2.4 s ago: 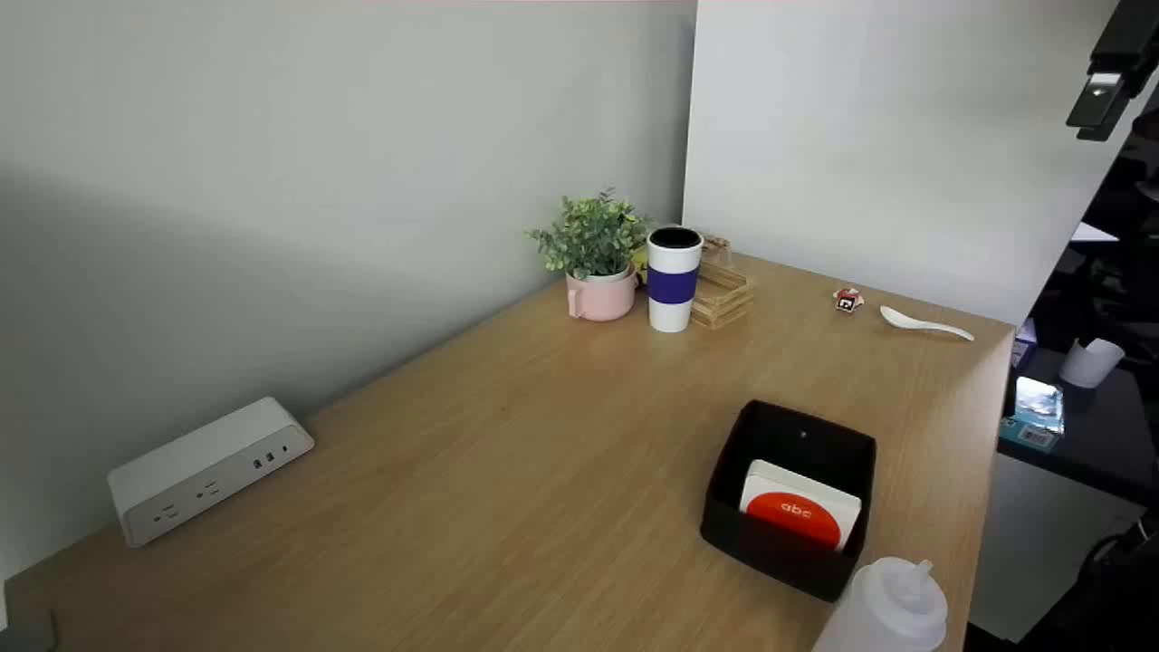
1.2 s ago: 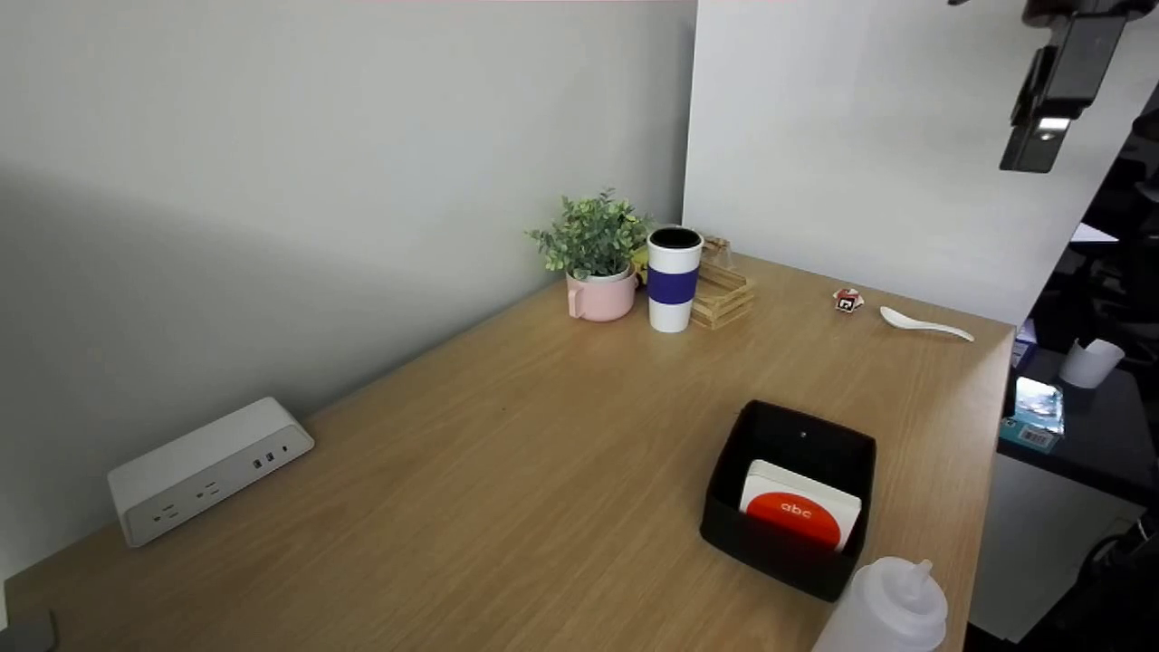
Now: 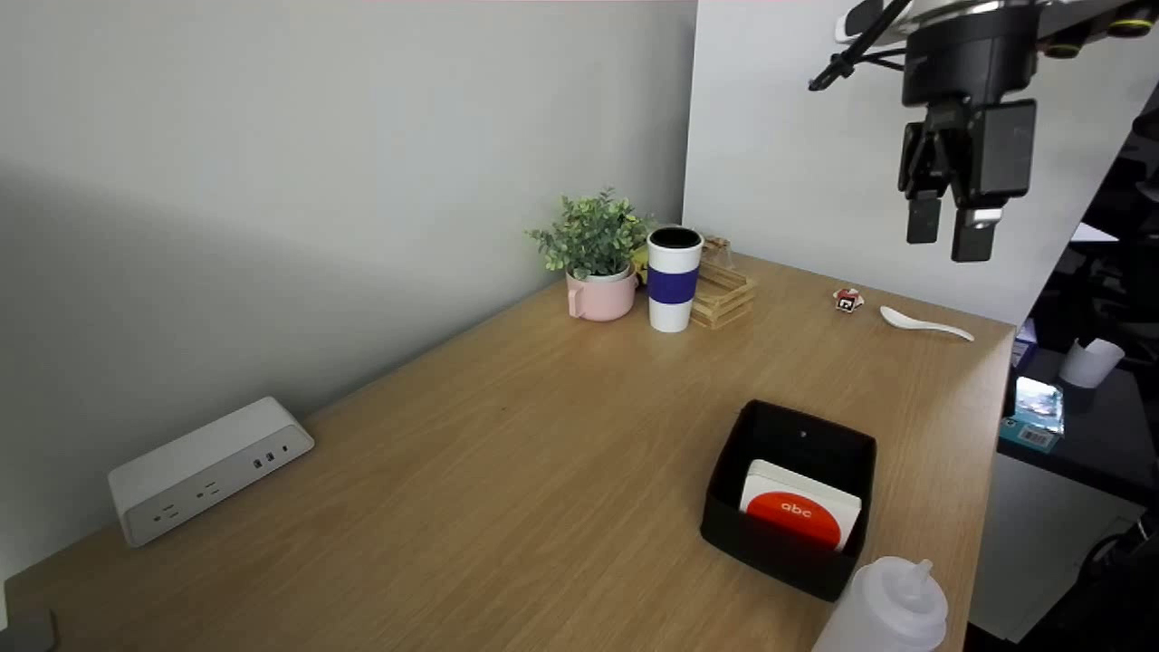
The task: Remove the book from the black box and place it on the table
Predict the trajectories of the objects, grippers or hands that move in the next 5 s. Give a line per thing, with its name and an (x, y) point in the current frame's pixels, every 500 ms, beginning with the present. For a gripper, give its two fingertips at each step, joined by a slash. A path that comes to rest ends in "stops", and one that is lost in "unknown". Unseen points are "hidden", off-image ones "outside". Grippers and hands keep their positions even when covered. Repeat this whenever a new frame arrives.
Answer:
gripper: (921, 241)/(968, 257) (887, 292)/(944, 317) (837, 295)/(868, 319) (773, 334)/(784, 350) (779, 338)/(782, 357) (791, 382)/(770, 419) (790, 391)/(767, 430) (794, 427)/(774, 477) (800, 458)/(773, 522) (818, 440)/(787, 505) (781, 451)/(754, 514)

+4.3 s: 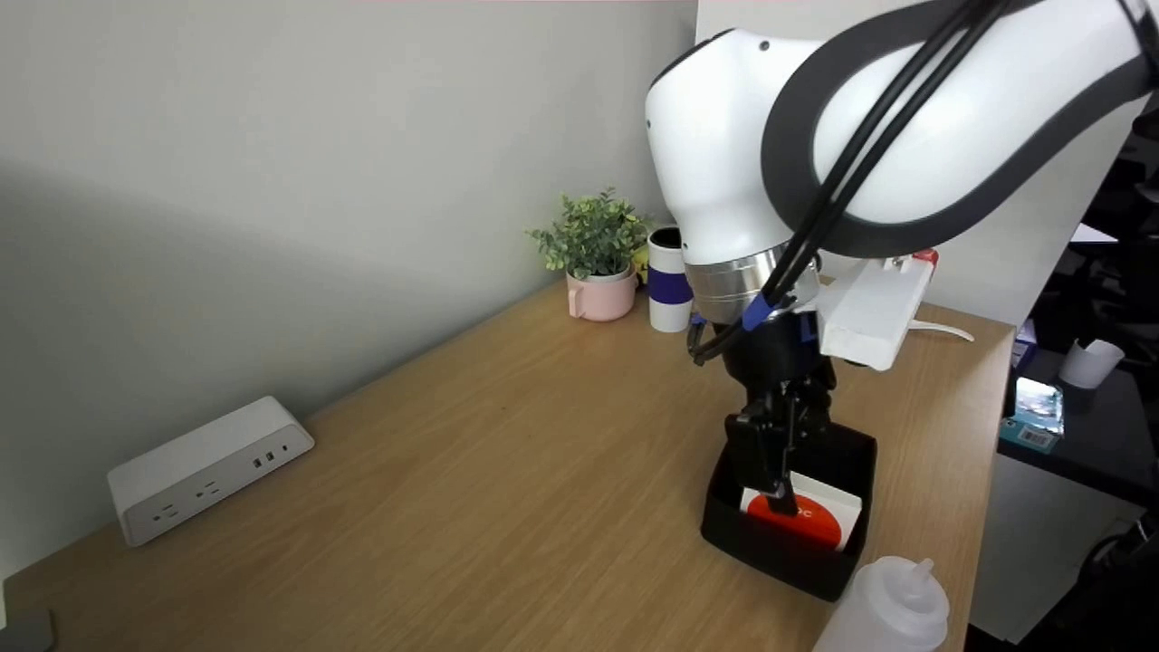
gripper: (817, 444)/(785, 508) (795, 446)/(767, 510) (769, 457)/(741, 519) (783, 460)/(754, 525) (814, 472)/(782, 546) (813, 442)/(788, 514) (801, 421)/(792, 493) (794, 427)/(787, 501) (793, 450)/(785, 525) (789, 464)/(779, 537) (788, 486)/(780, 540)

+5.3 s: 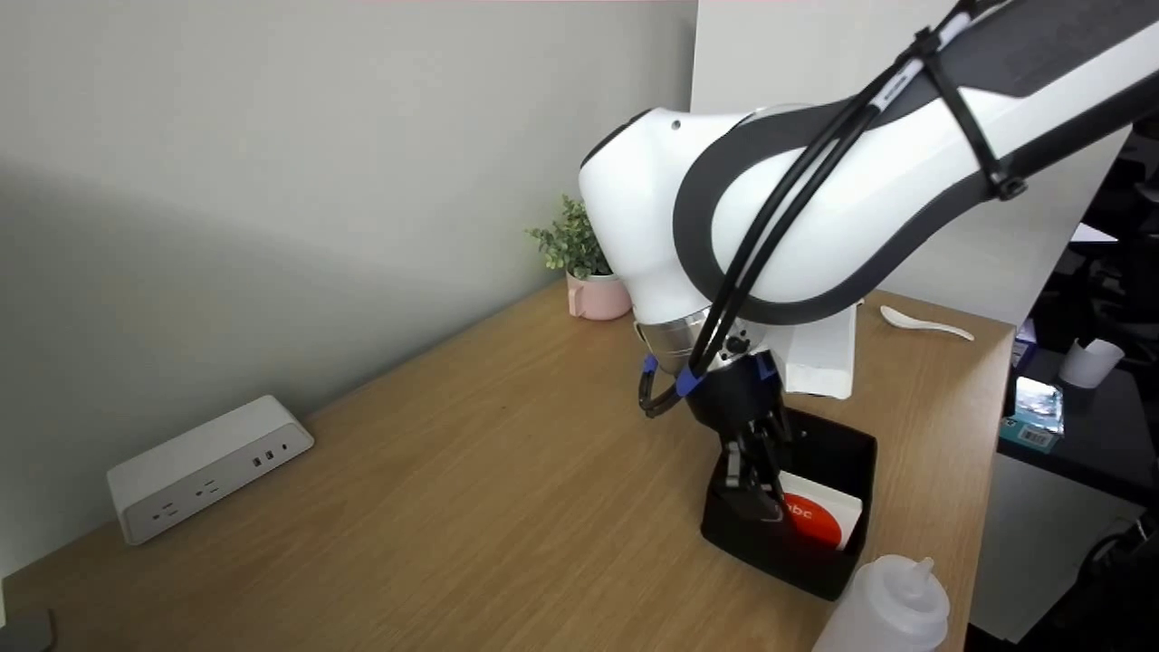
white and red abc book: (797, 513) (797, 518) (795, 513) (805, 469) (819, 432) (837, 398) (855, 364) (834, 381) (824, 391) (819, 388) (784, 382)
gripper: (788, 498)/(784, 532) (789, 507)/(787, 519) (786, 500)/(782, 511) (795, 461)/(789, 473) (819, 385)/(811, 396) (836, 354)/(829, 363) (851, 347)/(844, 355) (824, 367)/(821, 375) (818, 376)/(816, 385) (817, 373)/(815, 382) (781, 368)/(779, 376)

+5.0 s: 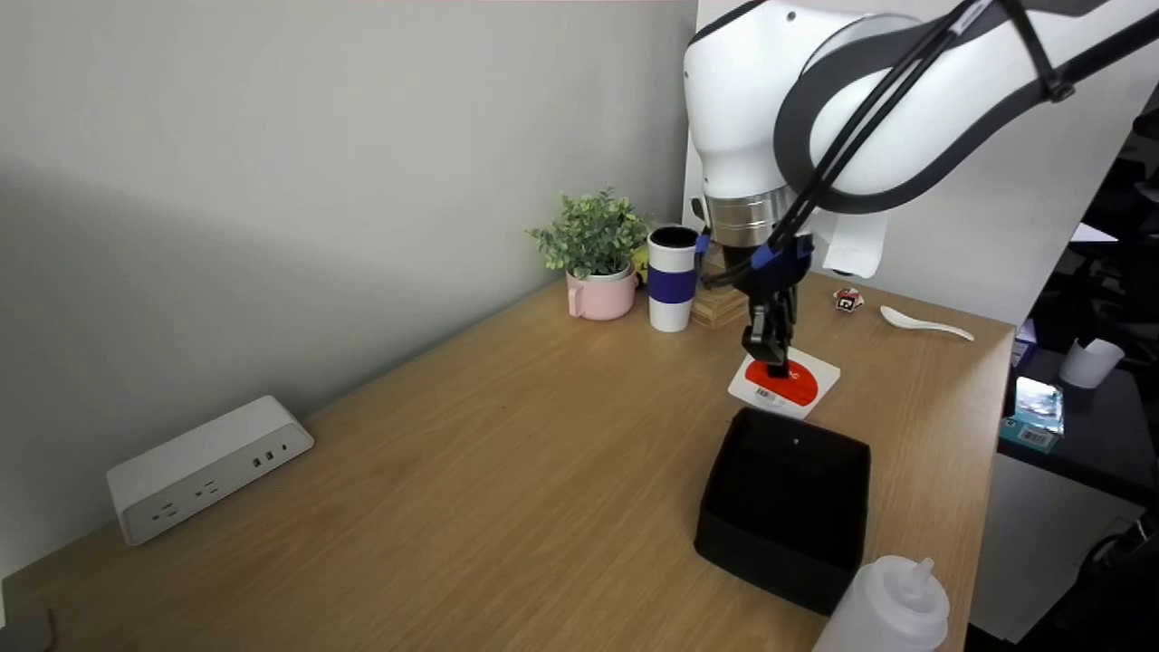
white and red abc book: (784, 382) (782, 382) (779, 379) (792, 370) (806, 379) (815, 398) (815, 407) stops
gripper: (781, 368)/(779, 376) (779, 370)/(777, 377) (777, 365)/(775, 372) (791, 355)/(788, 361) (804, 363)/(800, 369) (816, 387)/(812, 392) (820, 392)/(816, 396) (826, 383)/(808, 400) (828, 364)/(798, 390) (854, 338)/(830, 365) (860, 342)/(837, 370)

